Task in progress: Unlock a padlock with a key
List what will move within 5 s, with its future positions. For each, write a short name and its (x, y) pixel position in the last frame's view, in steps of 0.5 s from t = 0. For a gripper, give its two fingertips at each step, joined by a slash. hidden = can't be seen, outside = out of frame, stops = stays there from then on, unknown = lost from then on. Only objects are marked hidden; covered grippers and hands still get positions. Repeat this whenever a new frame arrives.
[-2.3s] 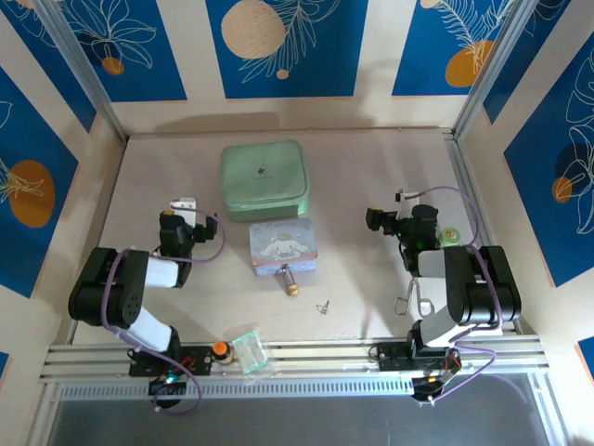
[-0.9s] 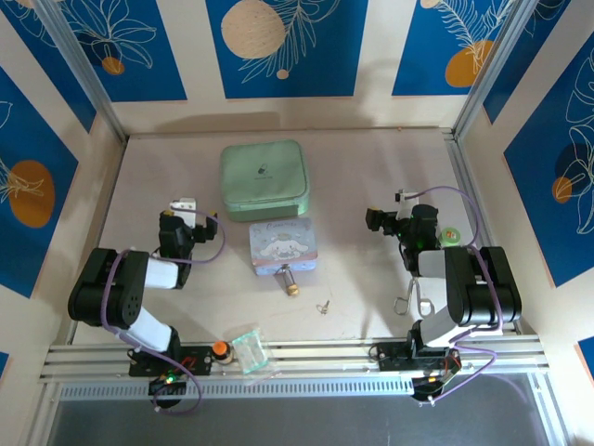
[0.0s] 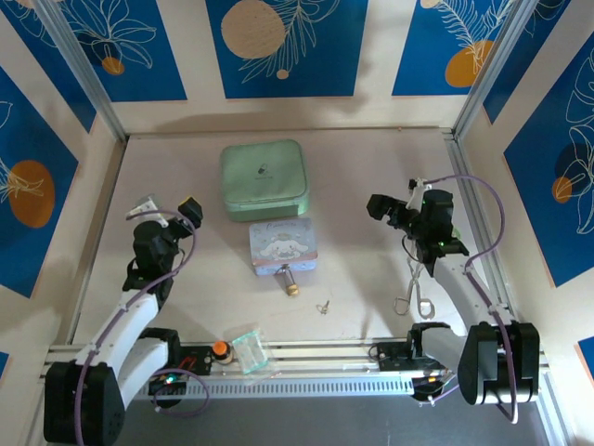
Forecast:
small silver key: (323, 308) (323, 308) hidden hidden hidden hidden hidden (321, 294) (308, 287) (299, 273) (293, 265)
left gripper: (156, 219)/(189, 198) (216, 254)/(239, 235) (253, 277)/(269, 259) (263, 282)/(277, 265) (265, 283)/(279, 265) (265, 283)/(280, 266) (274, 283)/(291, 262) (284, 284)/(304, 258) (292, 282)/(310, 257) (299, 276)/(307, 246) (299, 271)/(302, 246)
right gripper: (374, 200)/(409, 208) (338, 256)/(361, 250) (321, 298)/(333, 283) (316, 313)/(325, 298) (319, 313)/(324, 303) (324, 311)/(327, 305) (324, 306)/(326, 300) (321, 299)/(323, 294) (308, 287)/(309, 284) (300, 273)/(301, 269) (293, 266)/(294, 262)

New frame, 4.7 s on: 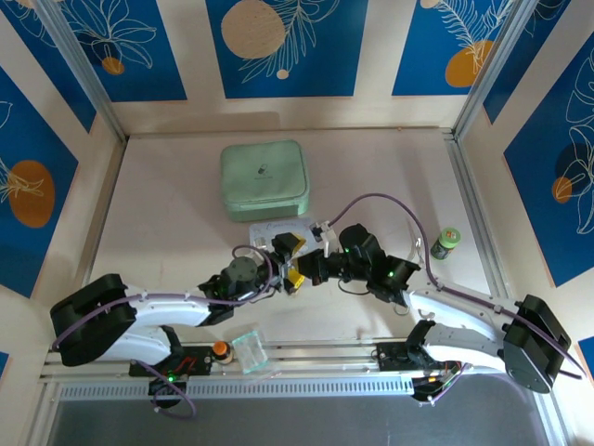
small silver key: (291, 265) (294, 265) (294, 257) (294, 249) (294, 242) (291, 238) (293, 240) (311, 257) (317, 271) (320, 276) (326, 284)
left gripper: (303, 276)/(305, 240) (296, 267)/(300, 251) (295, 257)/(299, 243) (294, 247)/(299, 235) (293, 237)/(299, 227) (292, 232)/(299, 221) (269, 235)/(299, 218) (267, 258)/(294, 251) (274, 282)/(296, 279) (278, 287)/(301, 281) (284, 287)/(307, 278)
right gripper: (292, 266)/(293, 262) (294, 266)/(295, 262) (295, 259)/(296, 256) (295, 253)/(296, 249) (296, 246)/(297, 242) (292, 242)/(293, 239) (295, 244)/(296, 241) (313, 263)/(314, 259) (319, 277)/(320, 273) (322, 283)/(323, 279) (327, 291)/(329, 287)

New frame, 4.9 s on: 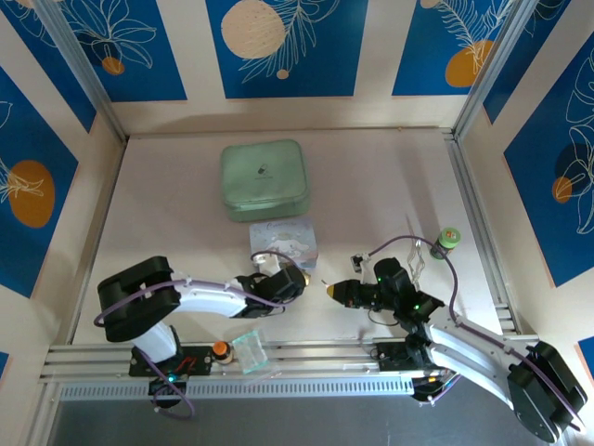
light blue cartoon tin box: (284, 245) (283, 245) (284, 243) (286, 242) (288, 242) (291, 241) (292, 239) (292, 237) (297, 236) (300, 238) (304, 240)
small silver key: (326, 284) (326, 284) (327, 284) (326, 285) (322, 286) (319, 284) (317, 280) (317, 275) (318, 270) (320, 274) (321, 277)
left gripper: (282, 288)/(307, 279) (292, 282)/(307, 275) (299, 277)/(309, 272) (302, 275)/(310, 270) (304, 276)/(311, 270) (306, 276)/(312, 270) (306, 275)/(312, 269) (306, 272)/(312, 267) (309, 269)/(314, 264) (310, 272)/(315, 266) (312, 274)/(317, 269)
right gripper: (327, 291)/(329, 287) (327, 291)/(329, 287) (328, 290)/(329, 287) (327, 290)/(328, 286) (323, 290)/(325, 285) (320, 288)/(322, 284) (319, 285)/(321, 280) (318, 280)/(320, 275) (320, 275)/(321, 269) (331, 278)/(327, 268) (341, 280)/(334, 266)

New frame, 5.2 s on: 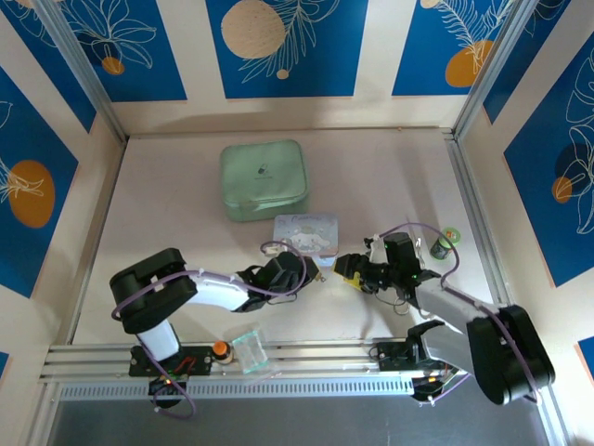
light blue cartoon tin box: (305, 241) (305, 243) (304, 242) (303, 242) (302, 241) (302, 241) (302, 241) (300, 241) (298, 241) (295, 241) (290, 241)
brass padlock: (311, 269) (304, 273) (299, 274) (296, 273) (292, 272) (294, 271) (294, 272) (291, 273) (288, 275) (286, 276) (279, 278)
small silver key: (322, 279) (314, 285) (308, 286) (303, 285) (299, 283) (302, 281) (302, 282) (300, 284) (296, 286) (294, 288) (286, 291)
left gripper: (313, 275)/(317, 270) (306, 280)/(312, 275) (301, 281)/(307, 276) (297, 280)/(303, 275) (292, 278)/(299, 273) (296, 277)/(302, 271) (295, 278)/(301, 272) (292, 280)/(298, 275) (289, 282)/(296, 277) (287, 283)/(293, 278) (279, 285)/(287, 281)
right gripper: (345, 281)/(336, 266) (328, 285)/(339, 270) (316, 292)/(330, 276) (298, 296)/(311, 282) (298, 286)/(303, 282) (301, 283)/(305, 280) (302, 284)/(305, 280) (304, 285)/(308, 279) (302, 284)/(310, 274) (295, 284)/(310, 269) (303, 265)/(319, 253)

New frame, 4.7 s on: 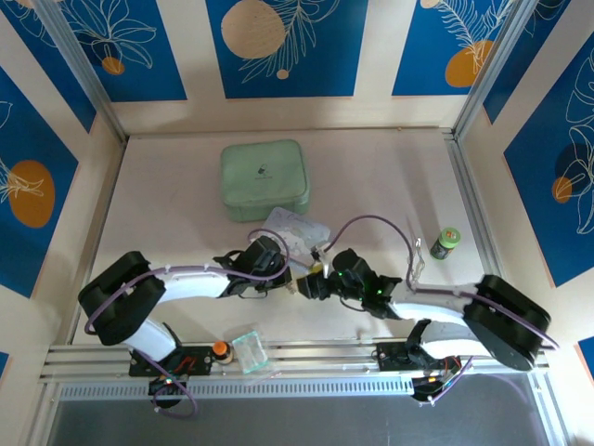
brass padlock: (283, 277) (276, 279) (274, 281) hidden hidden hidden hidden (269, 282) (269, 282) hidden hidden
small silver key: (291, 290) (281, 292) (276, 295) hidden hidden hidden hidden (265, 295) (265, 295) hidden hidden
left gripper: (284, 284)/(291, 280) (275, 286)/(284, 283) (272, 289)/(281, 287) (268, 290)/(277, 290) (267, 289)/(276, 291) (266, 287)/(278, 294) (269, 278)/(292, 293) (248, 266)/(276, 268) (228, 255)/(260, 248) (217, 255)/(249, 247) (215, 256)/(247, 249)
right gripper: (297, 282)/(315, 267) (307, 253)/(323, 242) (304, 252)/(316, 242) (305, 249)/(317, 241) (306, 249)/(317, 241) (307, 249)/(318, 240) (313, 247)/(325, 238) (308, 267)/(325, 253) (270, 296)/(288, 277) (258, 296)/(275, 283) (262, 294)/(272, 287)

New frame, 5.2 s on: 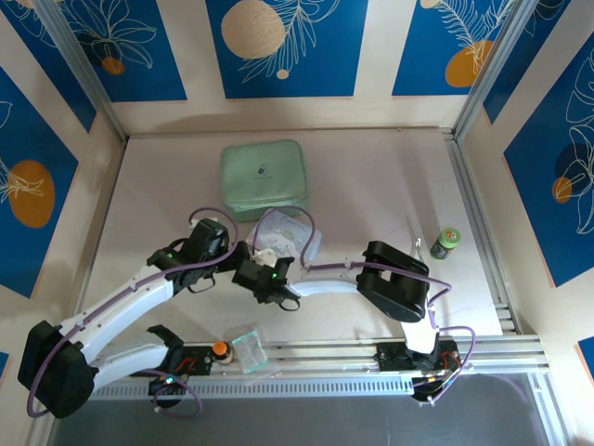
light blue cartoon tin box: (284, 242) (294, 244) (303, 246) (313, 247) (314, 246) (309, 241) (302, 237) (295, 233) (286, 230) stops
brass padlock: hidden hidden hidden hidden hidden hidden hidden (342, 269) (352, 270) stops
small silver key: hidden hidden hidden hidden hidden hidden hidden (342, 281) (355, 283) stops
left gripper: (214, 256)/(246, 249) (237, 259)/(265, 259) (260, 262)/(284, 268) (282, 265)/(303, 278) (287, 265)/(309, 275) (284, 259)/(307, 270) (279, 252)/(304, 264) (270, 245)/(297, 258) (253, 237)/(282, 249) (218, 217)/(259, 228) (175, 214)/(224, 219)
right gripper: (263, 293)/(271, 288) (279, 292)/(287, 288) (295, 291)/(303, 287) (312, 291)/(319, 287) (318, 284)/(325, 281) (325, 280)/(333, 278) (332, 277)/(340, 276) (339, 277)/(352, 276) (348, 280)/(373, 280) (350, 249)/(384, 249) (363, 222)/(404, 223)

